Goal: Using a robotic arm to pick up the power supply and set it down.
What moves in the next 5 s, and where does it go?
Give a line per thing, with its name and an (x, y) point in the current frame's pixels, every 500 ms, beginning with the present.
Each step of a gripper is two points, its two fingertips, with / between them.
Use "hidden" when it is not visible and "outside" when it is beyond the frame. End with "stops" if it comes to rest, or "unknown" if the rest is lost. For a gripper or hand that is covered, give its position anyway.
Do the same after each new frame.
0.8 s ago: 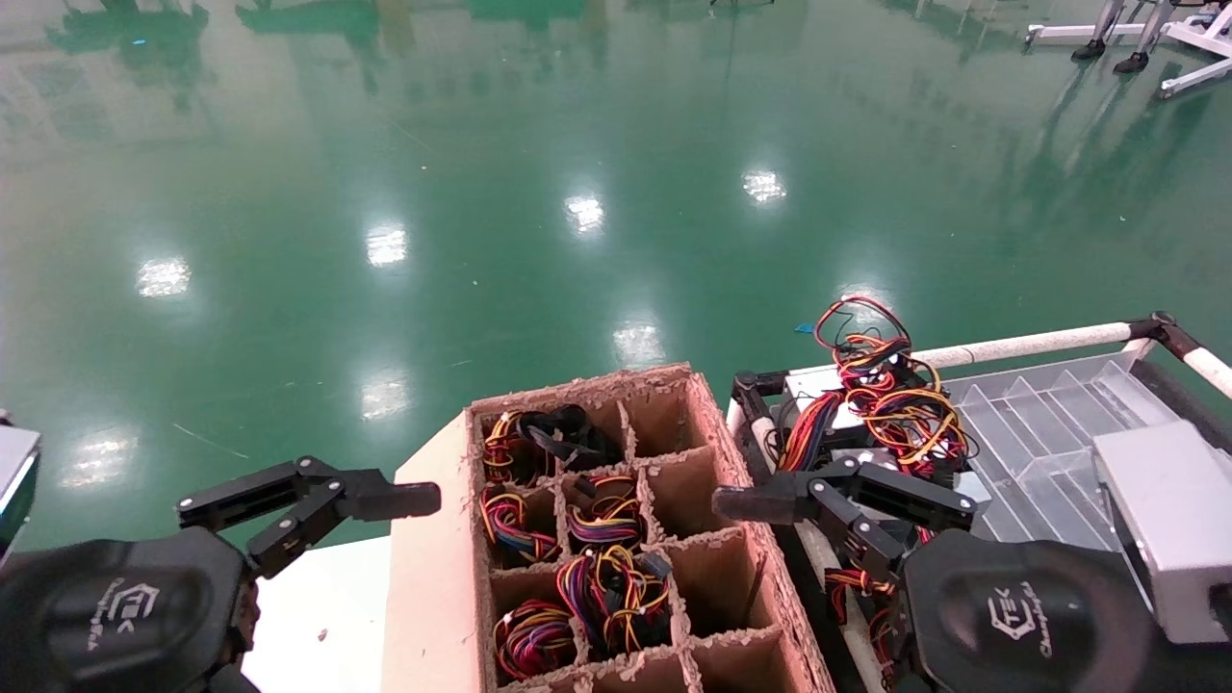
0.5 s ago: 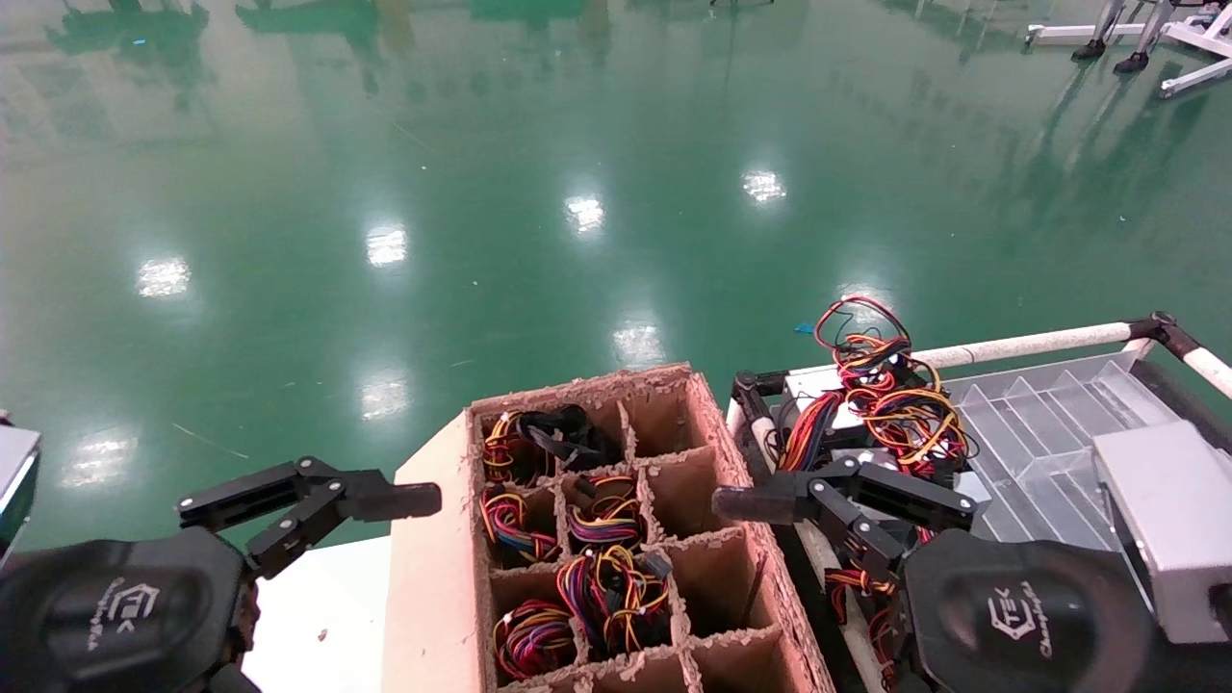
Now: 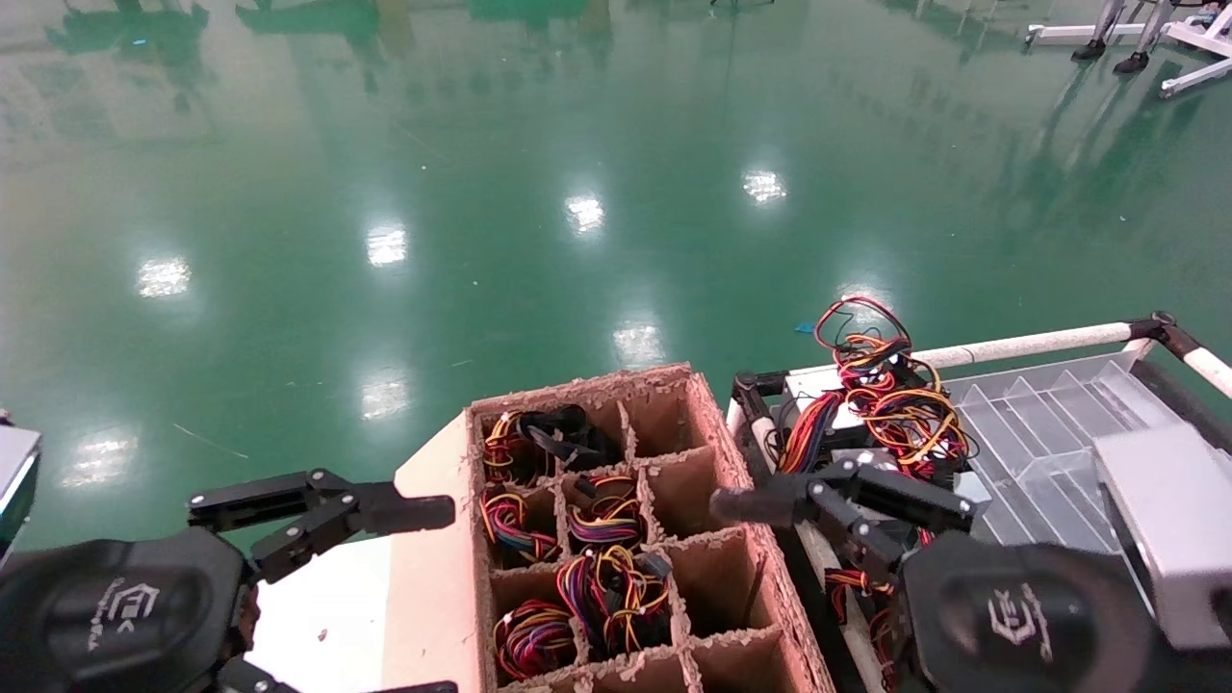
grey power supply with coloured cables: (616, 606) (616, 606) (616, 606) (616, 606) (616, 606) (615, 598) (615, 556) (719, 419) (959, 363) (1092, 456) (1110, 540)
robot's left gripper: outside/(447, 505) (466, 645)/(465, 535) (474, 601)/(474, 571) (475, 591)/(475, 580) (475, 593)/(475, 578) (472, 618)/(471, 556) (457, 669)/(457, 520) outside/(441, 499) stops
robot's right gripper: outside/(721, 563) outside/(677, 607) (592, 691)/(622, 594) (564, 673)/(591, 603) (567, 643)/(582, 610) (576, 617)/(580, 609) (605, 487)/(607, 482) (731, 300)/(733, 295) (1021, 221)/(1023, 215) (1223, 346)/(1225, 340) (1161, 450)/(1163, 445)

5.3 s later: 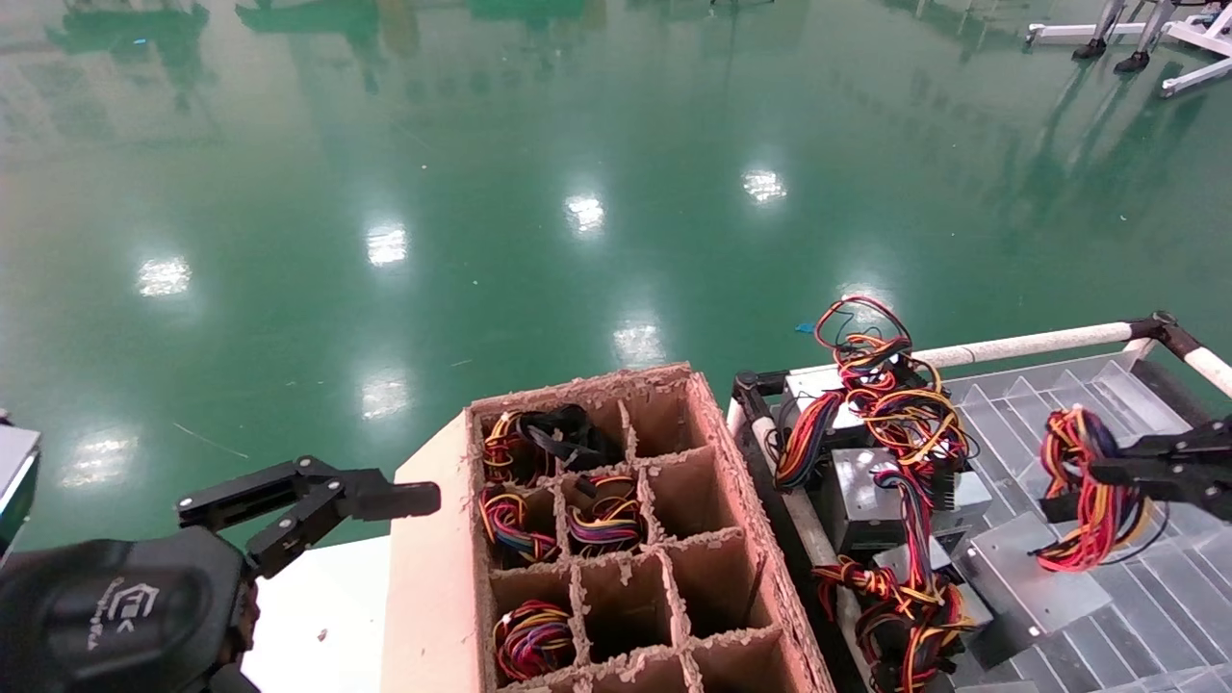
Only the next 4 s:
grey power supply with coloured cables: (1049, 552) (1053, 585) (1036, 588) (1018, 590) (1001, 593) stops
robot's right gripper: (1111, 483)/(1112, 478) (1112, 520)/(1113, 515) (1122, 532)/(1123, 528) (1121, 536)/(1125, 522) (1065, 545)/(1077, 499) (943, 564)/(954, 480) (844, 602)/(849, 489) (766, 669)/(767, 520) outside/(731, 548)

